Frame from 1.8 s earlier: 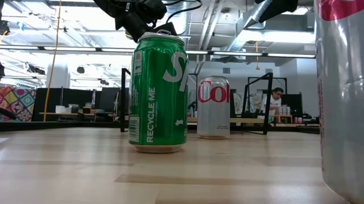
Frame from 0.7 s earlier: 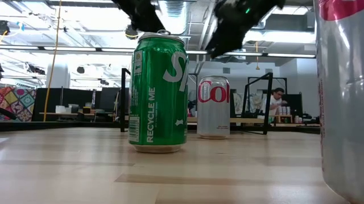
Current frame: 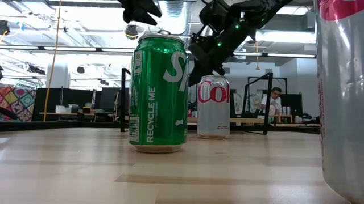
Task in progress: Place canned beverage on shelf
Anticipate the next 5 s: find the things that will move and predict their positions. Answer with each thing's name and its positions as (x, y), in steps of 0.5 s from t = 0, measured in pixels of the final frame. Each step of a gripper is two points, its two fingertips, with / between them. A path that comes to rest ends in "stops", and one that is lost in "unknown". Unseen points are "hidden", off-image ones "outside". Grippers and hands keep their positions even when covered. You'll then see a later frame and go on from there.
silver Diet Coke can: (213, 107) (213, 107) (213, 107) (213, 107) (213, 107) (213, 107) (211, 108) (211, 108) (219, 80) (209, 82) (204, 86)
robot's left gripper: (156, 23)/(160, 16) (155, 25)/(159, 18) (160, 18)/(159, 8) (196, 27)/(196, 17) (218, 54)/(223, 44) (215, 71)/(220, 63) (212, 85)/(220, 82) (210, 87)/(216, 84) (219, 61)/(224, 56) (209, 64)/(213, 61) (206, 67)/(207, 67)
robot's right gripper: (189, 83)/(189, 83) (185, 77)/(185, 77) (222, 12)/(222, 14) outside outside outside outside/(251, 1) outside/(253, 4) outside/(254, 4) outside outside

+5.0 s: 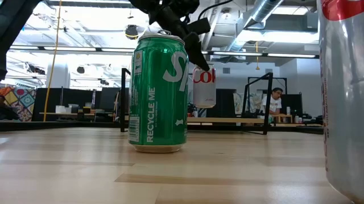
silver Diet Coke can: (204, 86) (202, 86) (200, 87) (198, 91) (198, 95) stops
robot's left gripper: (206, 67)/(207, 67) (205, 67)/(204, 67) (203, 69)/(201, 68) (202, 69)/(200, 69) (202, 77)/(200, 77) (203, 76)/(201, 78) (202, 58)/(203, 59) outside outside outside outside
robot's right gripper: outside outside outside outside outside outside outside/(263, 8) (213, 28)/(215, 34) (201, 64)/(205, 65) (198, 84)/(202, 83) (199, 84)/(205, 84)

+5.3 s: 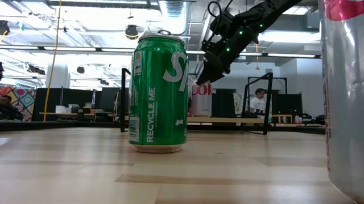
robot's right gripper: (198, 82)/(204, 83) (194, 66)/(201, 68) (218, 64)/(219, 65) (211, 73)/(211, 73) (205, 81)/(205, 81) (203, 78)/(203, 78) (206, 74)/(206, 74) (200, 86)/(200, 86) (197, 82)/(197, 82) (196, 53)/(196, 53) (224, 0)/(225, 3)

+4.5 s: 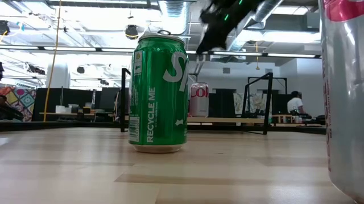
robot's left gripper: outside outside outside outside outside outside outside outside outside outside (32, 68)/(35, 59)
robot's right gripper: (196, 53)/(196, 53) (224, 0)/(225, 3) (225, 8)/(226, 15) (218, 16)/(220, 23) (213, 7)/(215, 16) (212, 6)/(215, 16) (212, 6)/(215, 16) (212, 6)/(215, 16) (212, 6)/(216, 16) (221, 17)/(225, 26) (227, 24)/(231, 31)

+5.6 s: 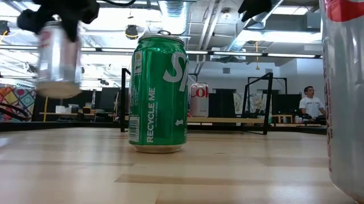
silver Diet Coke can: (60, 60) (152, 39) (197, 43) (197, 57) (197, 71) (197, 84) (208, 93) (219, 101) (233, 106) (251, 107) (253, 107)
robot's left gripper: (57, 56)/(72, 42) (139, 38)/(158, 22) (183, 38)/(201, 27) (191, 63)/(209, 56) (186, 70)/(204, 65) (187, 75)/(205, 71) (186, 74)/(206, 70) (194, 71)/(215, 64) (188, 13)/outside outside outside
robot's right gripper: (238, 13)/(241, 20) (244, 11)/(248, 17) (249, 14)/(254, 20) (250, 15)/(255, 21) (250, 15)/(255, 21) (250, 15)/(255, 21) (250, 15)/(255, 21) (255, 17)/(259, 23) (240, 45)/(250, 53) (245, 47)/(257, 54) (275, 63)/(289, 62)

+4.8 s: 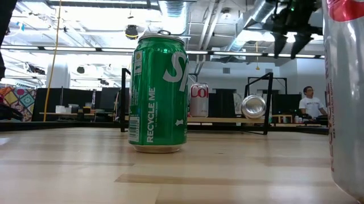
silver Diet Coke can: (253, 107) (253, 107) (253, 107) (252, 107) (251, 107) (250, 107) (250, 107) (246, 107) (229, 106) (210, 105) (206, 105)
wooden shelf with black metal frame: (196, 108) (196, 108) (196, 108) (196, 108) (195, 108) (195, 108) (195, 108) (192, 108) (190, 108) stops
robot's right gripper: (273, 56)/(287, 57) (263, 72)/(275, 72) (261, 63)/(274, 63) (265, 78)/(277, 76) (263, 78)/(275, 77) (276, 81)/(289, 79) (273, 105)/(288, 108) (260, 109)/(274, 116) (257, 105)/(269, 114) (255, 55)/(263, 66) (230, 38)/(241, 49)

